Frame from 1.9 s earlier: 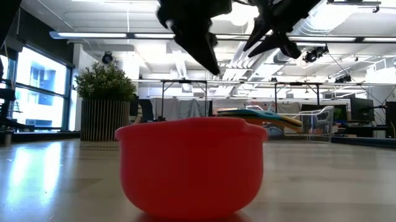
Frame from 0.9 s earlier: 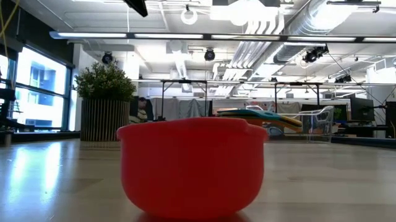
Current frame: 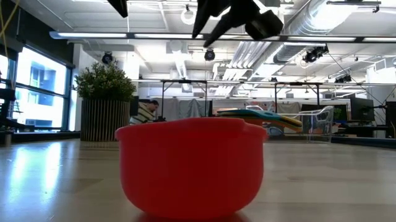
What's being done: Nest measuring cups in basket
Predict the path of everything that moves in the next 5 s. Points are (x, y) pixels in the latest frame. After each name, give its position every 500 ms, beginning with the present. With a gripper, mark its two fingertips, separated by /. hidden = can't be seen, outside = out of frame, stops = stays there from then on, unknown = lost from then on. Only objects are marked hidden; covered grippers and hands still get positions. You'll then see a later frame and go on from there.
robot's left gripper: (125, 18)/(121, 13) (125, 18)/(121, 13) (125, 18)/(121, 13) (125, 18)/(121, 13) (125, 18)/(122, 13) (126, 18)/(122, 13) (126, 18)/(122, 13) (124, 17)/(120, 13) (98, 19)/(92, 14) (74, 20)/(72, 13) (72, 21)/(73, 14)
robot's right gripper: (196, 38)/(205, 46) (221, 80)/(230, 85) (242, 108)/(252, 110) (259, 112)/(268, 112) (271, 111)/(279, 111) (263, 112)/(271, 113) (268, 116)/(276, 116) (240, 80)/(248, 82) (231, 7)/(237, 12) outside outside

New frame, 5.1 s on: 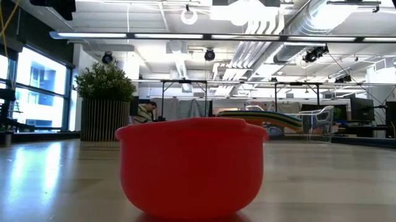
red measuring cup: (192, 166) (192, 166) (192, 166) (192, 166) (192, 166) (192, 166) (192, 166) (190, 170) (192, 114) (207, 52) (230, 10)
robot's right gripper: outside outside outside outside outside (158, 112)/(115, 111) (151, 149)/(113, 141) (170, 183)/(148, 177) (154, 130)/(153, 131) (188, 85)/(188, 86) (205, 17)/(205, 18)

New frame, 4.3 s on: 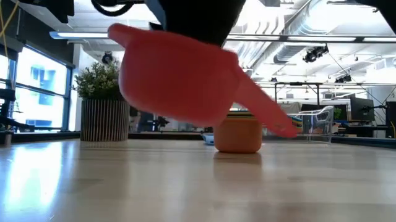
red measuring cup: (193, 80) (229, 10) (231, 10) (231, 16) (251, 36) (254, 60) (242, 70) (243, 88) (245, 98) (246, 103) (247, 108)
robot's left gripper: (67, 23)/(71, 18) (68, 23)/(70, 18) (70, 24)/(72, 18) (70, 24)/(72, 18) (78, 25)/(81, 20) (81, 26)/(84, 21) stops
robot's right gripper: (180, 110)/(180, 110) (200, 35)/(200, 35) (224, 24)/(224, 24) (221, 17)/(222, 17) (254, 39)/(254, 39) (253, 71)/(254, 71) (242, 79)/(243, 79) (242, 96)/(242, 96) (247, 108)/(247, 108) (245, 108)/(248, 109) (243, 108)/(250, 110)

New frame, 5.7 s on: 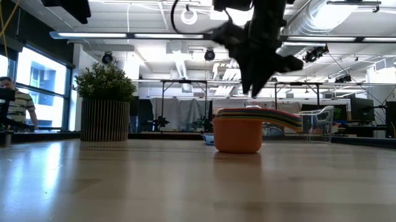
robot's left gripper: (87, 24)/(89, 19) (107, 25)/(111, 20) (112, 33)/(117, 29) (152, 50)/(157, 47) (186, 78)/(190, 75) (199, 99)/(204, 95) (202, 116)/(207, 113) (202, 124)/(207, 122) (201, 123)/(206, 121) (203, 123)/(207, 121) (204, 128)/(209, 125)
robot's right gripper: (247, 96)/(253, 98) (218, 71)/(223, 73) (214, 74)/(220, 77) (217, 62)/(222, 65) (220, 50)/(225, 54) (225, 55)/(230, 58) stops

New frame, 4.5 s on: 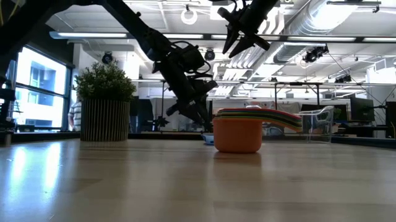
robot's left gripper: (203, 123)/(207, 121) (204, 128)/(209, 125) (195, 127)/(200, 125) (197, 132)/(202, 130) (199, 124)/(203, 121) (193, 70)/(197, 66) (166, 11)/(169, 5) outside outside stops
robot's right gripper: (224, 54)/(229, 58) (224, 54)/(229, 58) (224, 54)/(229, 57) (223, 54)/(228, 57) (222, 53)/(228, 56) (217, 47)/(222, 51) (199, 23)/(203, 28) (192, 22)/(197, 30) (187, 73)/(195, 79) (189, 104)/(198, 109) (195, 123)/(204, 126)

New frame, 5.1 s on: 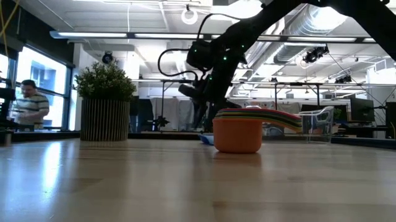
blue measuring cup: (211, 139) (211, 139) (213, 136) (215, 133) (230, 110) (247, 82) (254, 79) (255, 93) (252, 109) (251, 112) (251, 112)
robot's right gripper: (196, 127)/(205, 129) (197, 132)/(206, 134) (202, 140)/(206, 140) (206, 137)/(206, 137) (204, 101)/(204, 101) (228, 70)/(228, 70) (233, 87)/(233, 87) (233, 100)/(233, 100) (234, 103)/(235, 104) (224, 89)/(227, 92) (196, 32)/(200, 38)

